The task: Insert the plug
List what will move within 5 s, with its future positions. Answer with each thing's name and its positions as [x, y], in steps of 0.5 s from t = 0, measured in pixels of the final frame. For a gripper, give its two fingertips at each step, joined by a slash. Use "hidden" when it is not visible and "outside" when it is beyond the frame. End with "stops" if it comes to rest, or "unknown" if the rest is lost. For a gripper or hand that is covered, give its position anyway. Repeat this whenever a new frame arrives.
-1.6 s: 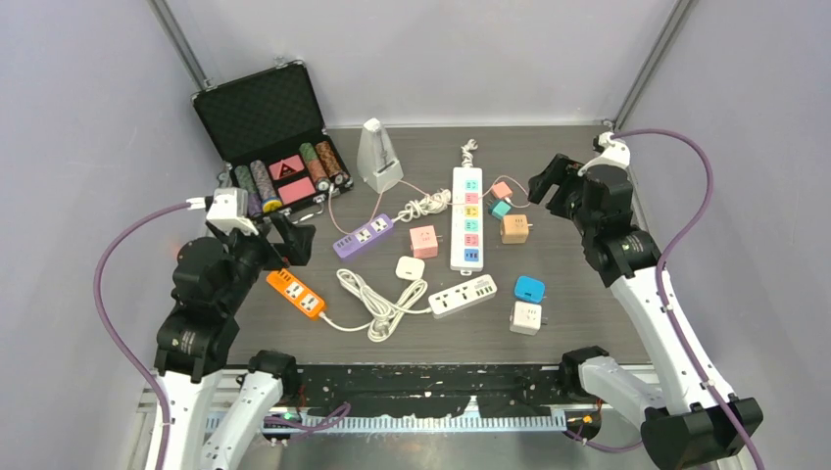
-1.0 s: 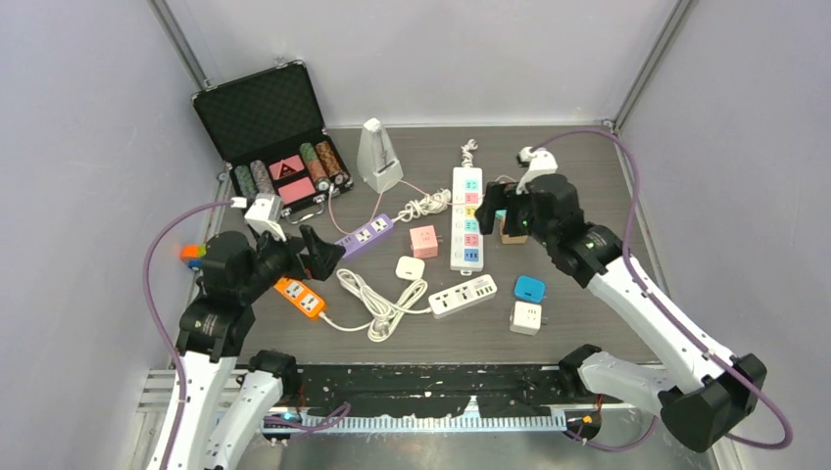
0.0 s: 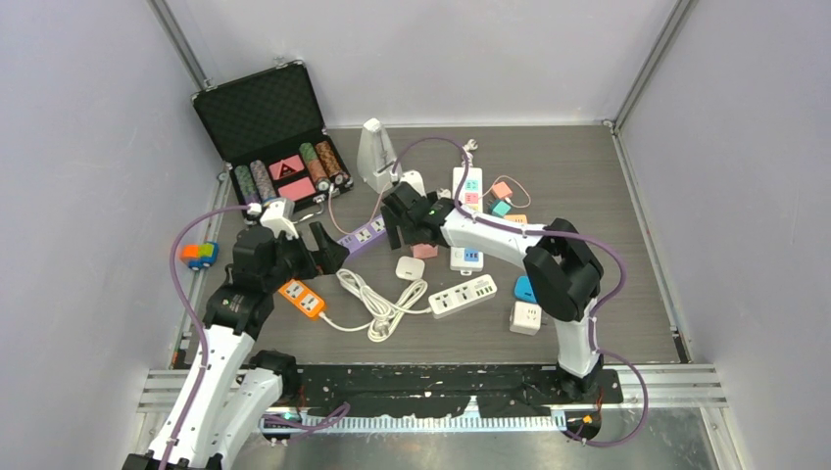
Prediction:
pink cube plug adapter: [423, 241] [423, 241] [424, 238] [425, 229] [425, 219] [422, 219] stops
robot's left gripper: [313, 253]/[346, 248] [311, 254]/[345, 248] [316, 258]/[349, 253] [338, 253]/[366, 252] [359, 222]/[387, 234] [384, 206]/[408, 239] [415, 210]/[433, 252] [413, 203]/[432, 241] [418, 213]/[429, 236] [411, 214]/[424, 238] [416, 219]/[426, 245]
robot's right gripper: [399, 238]/[431, 229] [402, 235]/[436, 225] [409, 235]/[434, 229] [418, 232]/[440, 230] [418, 205]/[436, 208] [421, 203]/[431, 211] [423, 204]/[429, 215] [423, 209]/[429, 220] [424, 207]/[429, 218] [438, 204]/[465, 206] [414, 228]/[451, 219]

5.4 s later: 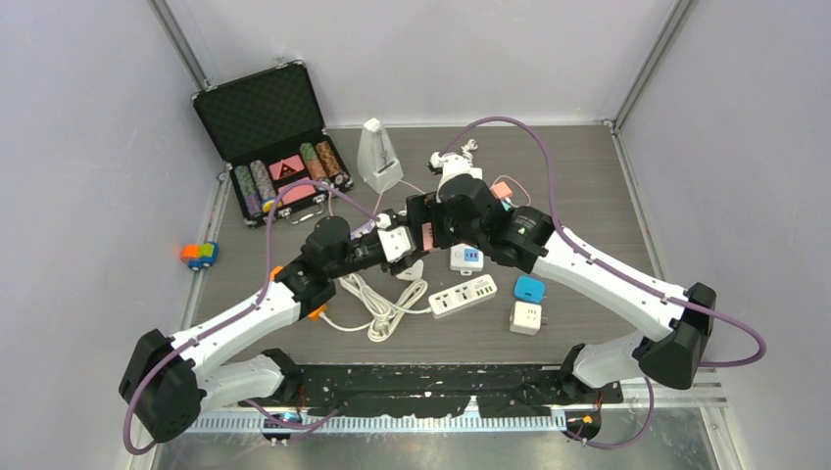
pink cube plug adapter: [423, 232] [430, 231] [491, 213] [487, 207] [480, 176] [473, 155] [477, 158] [483, 171] [481, 179] stops
robot's left gripper: [419, 224]/[429, 250] [412, 209]/[432, 248] [410, 194]/[441, 221] [419, 213]/[446, 229] [407, 211]/[435, 223] [398, 209]/[427, 218] stops
robot's right gripper: [407, 233]/[444, 222] [418, 231]/[446, 224] [482, 205]/[509, 205] [475, 203]/[500, 201] [468, 163]/[492, 163] [462, 146]/[485, 145] [467, 150]/[491, 151] [470, 166]/[494, 166] [469, 177]/[492, 177] [465, 170]/[487, 171] [462, 171]/[485, 170]

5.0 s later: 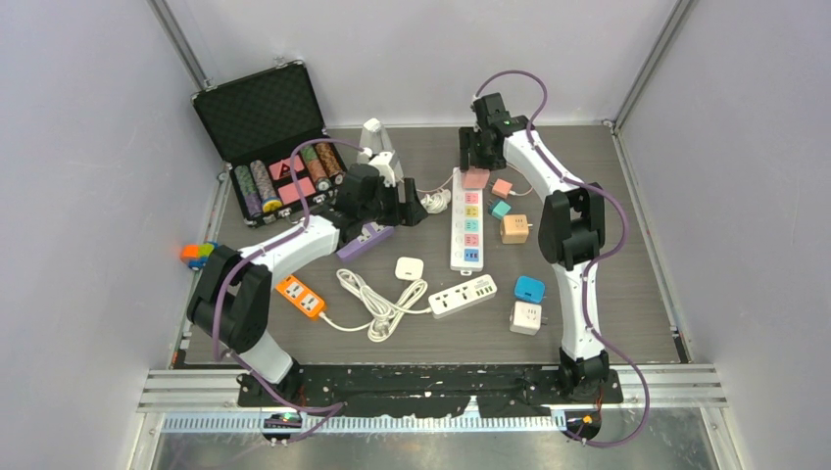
pink cube plug adapter: [475, 175] [476, 179] [475, 179] [475, 178] [475, 173] [476, 181] [476, 188] [474, 191] [457, 188] [448, 189] [443, 192]
robot's left gripper: [400, 210]/[426, 212] [400, 214]/[425, 215] [400, 215]/[424, 216] [399, 216]/[424, 217] [399, 218]/[423, 220] [398, 220]/[423, 221] [400, 222]/[424, 222] [404, 215]/[428, 218] [409, 192]/[433, 210] [425, 185]/[446, 211] [436, 190]/[448, 207]
robot's right gripper: [462, 171]/[485, 170] [463, 173]/[486, 172] [462, 174]/[485, 173] [463, 174]/[486, 173] [464, 171]/[486, 170] [466, 176]/[489, 176] [467, 176]/[490, 177] [465, 180]/[489, 182] [449, 169]/[470, 173] [427, 183]/[444, 188] [429, 184]/[447, 190]

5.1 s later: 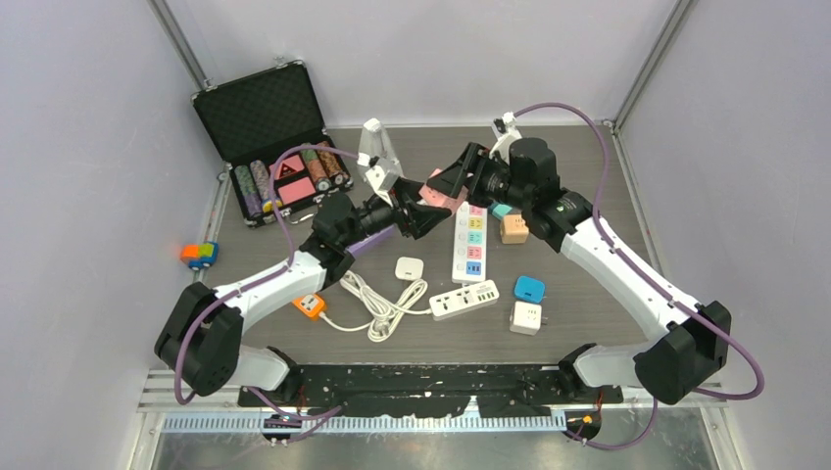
pink cube plug adapter: [443, 192] [443, 198] [452, 206] [475, 199] [481, 189] stops
robot's left gripper: [436, 190]/[449, 207] [440, 195]/[448, 214] [428, 187]/[447, 219] [372, 192]/[406, 209] [363, 216]/[396, 231] [364, 221]/[397, 236] stops
robot's right gripper: [429, 184]/[448, 190] [435, 195]/[458, 199] [441, 205]/[461, 210] [467, 189]/[492, 191] stops

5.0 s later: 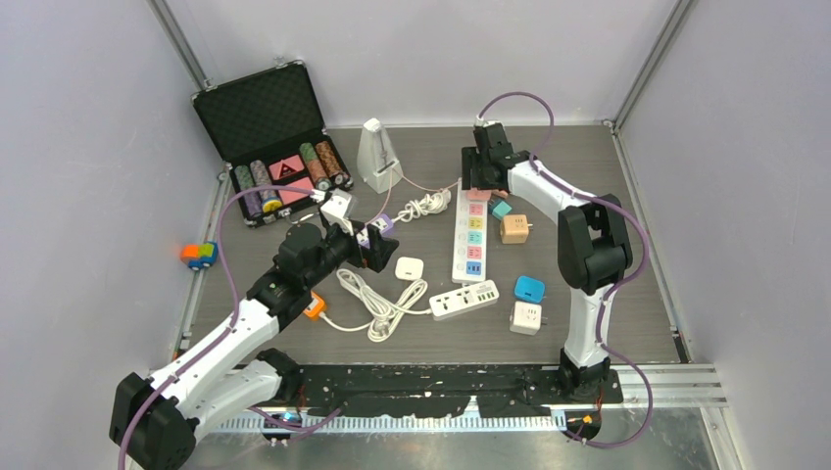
orange cube plug adapter: [514, 229] [514, 229] [514, 229] [514, 229] [514, 229] [506, 223] [491, 211] [434, 225] [414, 230] [410, 230] [406, 229]
robot's left gripper: [365, 225]/[397, 240] [365, 225]/[397, 240] [365, 226]/[397, 241] [355, 225]/[389, 236] [331, 233]/[368, 234] [334, 239]/[371, 241] [356, 238]/[389, 249] [397, 225]/[419, 254] [398, 220]/[417, 262] [405, 223]/[418, 250] [406, 226]/[418, 250]
robot's right gripper: [468, 185]/[492, 184] [467, 187]/[491, 188] [467, 192]/[491, 193] [473, 187]/[508, 189] [499, 221]/[530, 224] [502, 226]/[527, 227] [489, 215]/[513, 217] [430, 230]/[441, 232] [417, 229]/[418, 234] [412, 231]/[413, 239] [411, 231]/[414, 240]

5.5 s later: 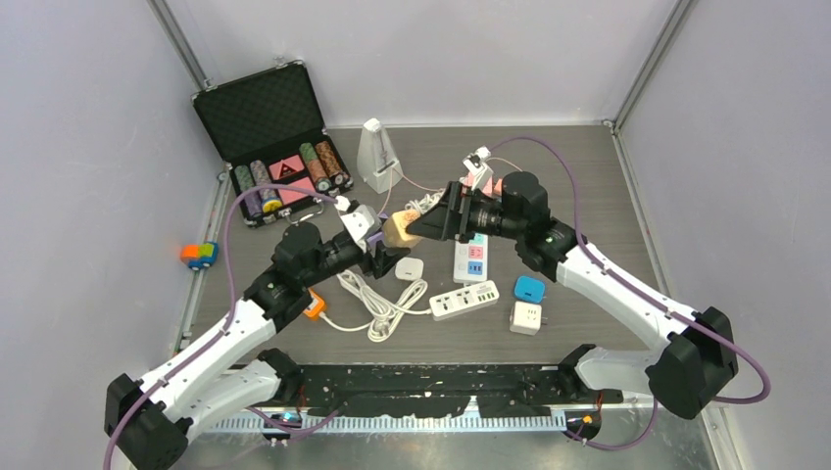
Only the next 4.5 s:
orange cube plug adapter: [403, 229] [408, 233] [424, 234] [484, 225] [482, 220] [478, 217] stops
robot's left gripper: [395, 226]/[410, 248] [395, 235]/[409, 256] [377, 219]/[406, 251] [365, 221]/[398, 247] [364, 228]/[396, 251] stops
robot's right gripper: [407, 230]/[424, 231] [395, 242]/[415, 238] [419, 234]/[442, 231] [473, 223]/[499, 225] [471, 219]/[496, 220] [467, 214]/[491, 215] [467, 214]/[491, 215] [468, 217]/[491, 219] [467, 214]/[490, 219] [470, 206]/[505, 211]

